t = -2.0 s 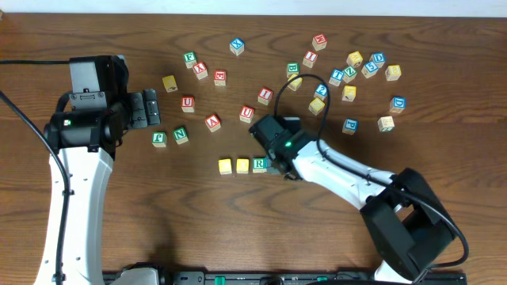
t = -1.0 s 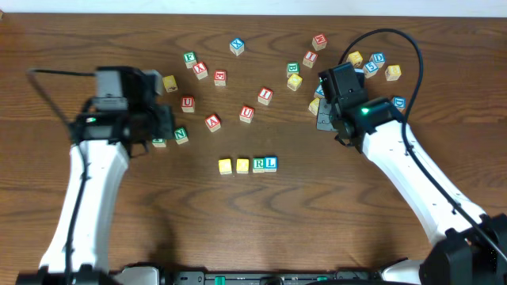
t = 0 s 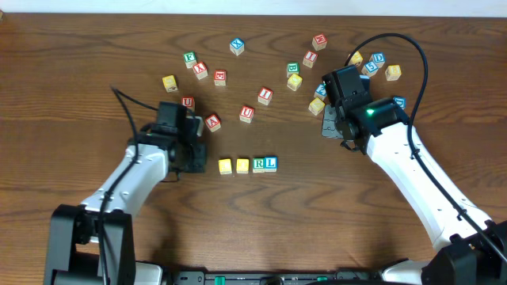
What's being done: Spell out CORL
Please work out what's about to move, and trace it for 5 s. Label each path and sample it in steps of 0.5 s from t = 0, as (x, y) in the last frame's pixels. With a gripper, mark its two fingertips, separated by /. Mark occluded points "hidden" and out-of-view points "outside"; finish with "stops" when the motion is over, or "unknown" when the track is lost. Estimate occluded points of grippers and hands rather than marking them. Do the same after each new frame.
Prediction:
yellow C block: (225, 166) (225, 166) (225, 166) (227, 166) (231, 167) (232, 167) (239, 169) stops
yellow O block: (242, 165) (242, 165) (242, 165) (243, 165) (243, 165) (243, 165) (251, 165) stops
robot's left gripper: (197, 160)/(198, 161) (213, 169)/(214, 169) (214, 165)/(215, 165) (219, 164)/(220, 164) (221, 168)/(222, 168) (222, 172)/(223, 172) (229, 173)/(230, 173) (226, 171)/(227, 171) (228, 171)/(229, 172) (230, 167)/(231, 167) (231, 164)/(232, 164)

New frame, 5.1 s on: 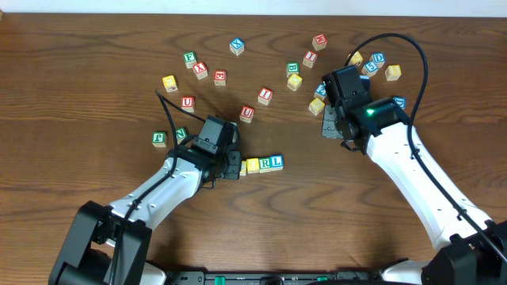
robot's right gripper: (344, 122)/(344, 122) (343, 123)/(343, 123) (318, 131)/(318, 131) (298, 145)/(298, 145) (291, 148)/(291, 148) (288, 153)/(288, 153) (284, 157)/(284, 157) stops

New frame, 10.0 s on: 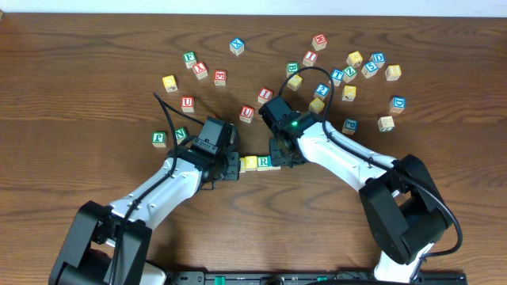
robot's left gripper: (230, 166)/(231, 166) (230, 165)/(231, 166) (231, 163)/(232, 163) (230, 163)/(232, 163) (219, 165)/(220, 165) (231, 134)/(232, 134) (241, 137)/(242, 137) (244, 141)/(245, 141) (255, 147)/(257, 147) (251, 147)/(253, 147) (251, 149)/(252, 149)
robot's right gripper: (288, 157)/(288, 157) (298, 153)/(298, 153) (302, 151)/(302, 151) (305, 150)/(305, 150) (317, 136)/(317, 136) (325, 129)/(325, 129) stops

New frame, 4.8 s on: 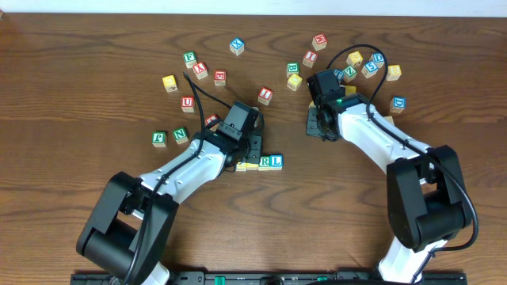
robot's left gripper: (251, 148)/(252, 148) (250, 149)/(252, 149) (251, 150)/(252, 150) (255, 152)/(256, 152) (254, 153)/(256, 153) (256, 148)/(257, 148) (242, 136)/(243, 136) (223, 156)/(224, 156) (219, 160)/(220, 160) (202, 154)/(203, 154) (190, 153)/(192, 153)
robot's right gripper: (325, 127)/(325, 127) (325, 127)/(325, 127) (325, 127)/(325, 127) (325, 127)/(325, 127) (325, 127)/(325, 127) (325, 127)/(325, 127) (324, 127)/(324, 127) (324, 127)/(324, 127) (313, 123)/(313, 123) (276, 133)/(291, 132) (274, 135)/(285, 134)

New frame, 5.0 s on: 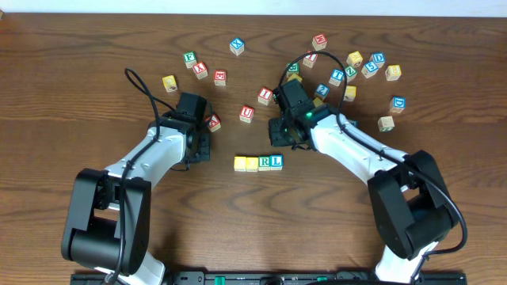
robot's left gripper: (190, 153)/(192, 153) (190, 153)/(192, 153) (191, 152)/(192, 152) (191, 152)/(192, 152) (183, 150)/(184, 150) stops
robot's right gripper: (274, 135)/(285, 134) (268, 142)/(279, 141) (275, 135)/(287, 136) (272, 140)/(284, 141) (267, 141)/(278, 143) (262, 148)/(274, 149) (265, 150)/(277, 151) stops

